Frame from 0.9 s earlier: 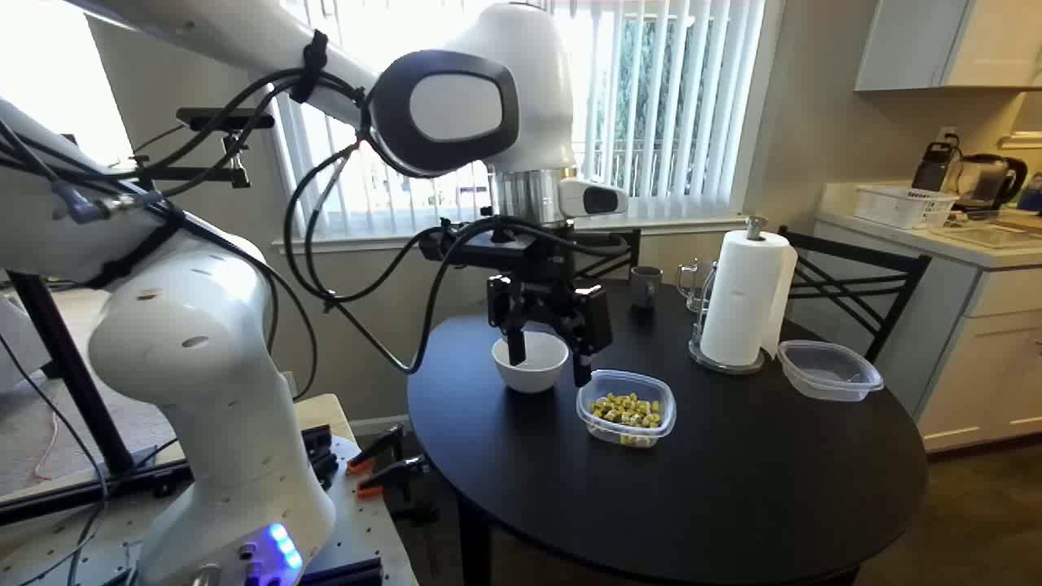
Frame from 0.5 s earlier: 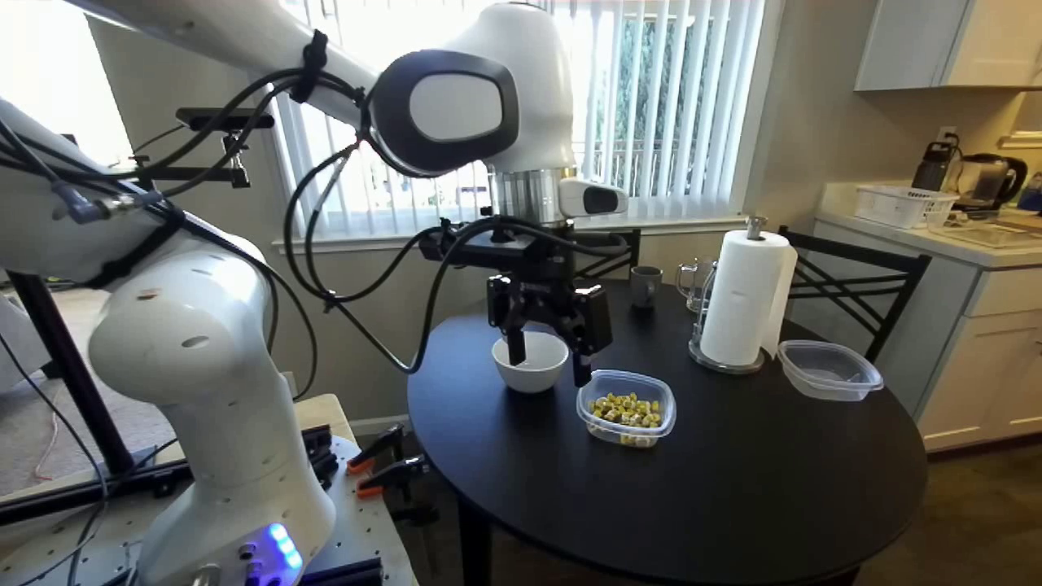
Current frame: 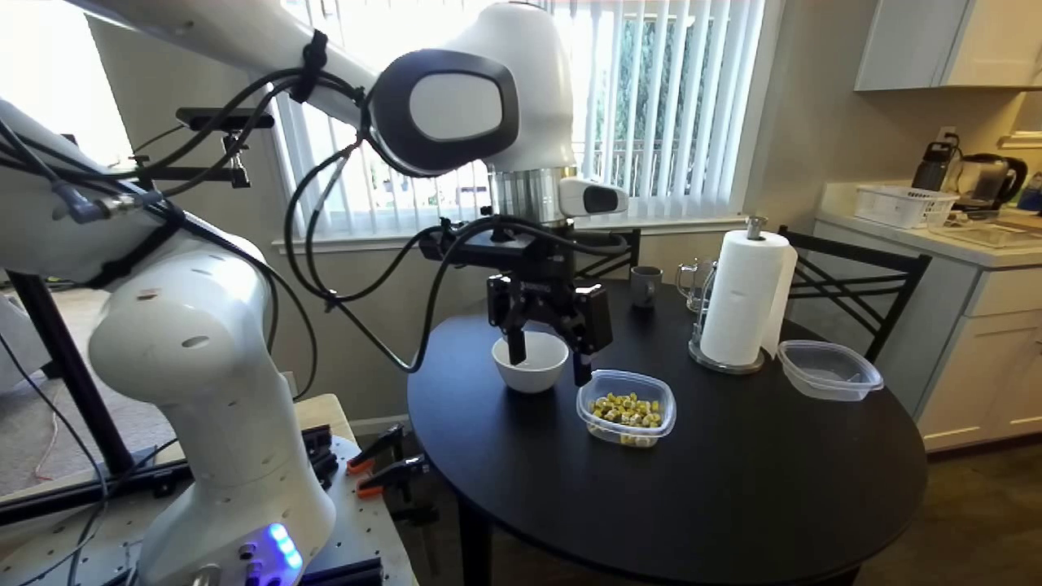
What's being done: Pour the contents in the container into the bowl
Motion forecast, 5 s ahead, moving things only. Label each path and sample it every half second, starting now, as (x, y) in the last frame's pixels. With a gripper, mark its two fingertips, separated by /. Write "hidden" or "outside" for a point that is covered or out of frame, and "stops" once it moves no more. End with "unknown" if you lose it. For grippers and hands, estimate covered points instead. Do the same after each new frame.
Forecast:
clear plastic container: (625, 409) (625, 409) (625, 409) (625, 409) (625, 409) (625, 409) (625, 409) (625, 409) (625, 409) (635, 411) (636, 388)
pile of yellow wrapped candies: (625, 413) (625, 413) (625, 413) (625, 413) (625, 413) (625, 413) (625, 413) (625, 413) (625, 413) (635, 416) (634, 393)
gripper: (581, 383)/(521, 364) (570, 299)/(514, 300) (558, 300)/(506, 303) (563, 314)/(511, 315) (576, 303)/(526, 307) (589, 347)/(542, 345) (607, 355)/(562, 351) (621, 372)/(577, 366) (619, 399)/(578, 390) (607, 400)/(587, 395) (607, 370)/(604, 370)

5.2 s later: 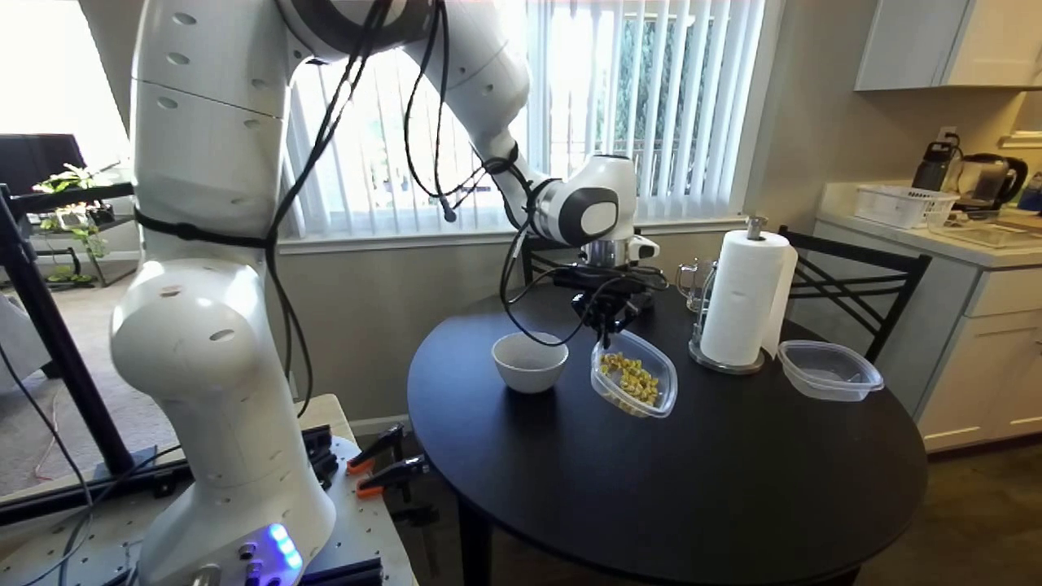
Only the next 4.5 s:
clear plastic container: (633, 374) (613, 322) (558, 293) (494, 280) (484, 287) (496, 288) (502, 287) (505, 281) (512, 272) (519, 269)
pile of yellow wrapped candies: (630, 379) (613, 332) (559, 302) (496, 290) (484, 296) (495, 297) (508, 312) (522, 346) (527, 363) (527, 363)
gripper: (606, 348)/(602, 347) (589, 297)/(585, 297) (533, 270)/(530, 270) (472, 253)/(468, 252) (463, 258)/(460, 256) (494, 251)/(491, 248) (502, 254)/(500, 251) (508, 249)/(506, 246) (520, 238)/(519, 235) (529, 235)/(529, 232)

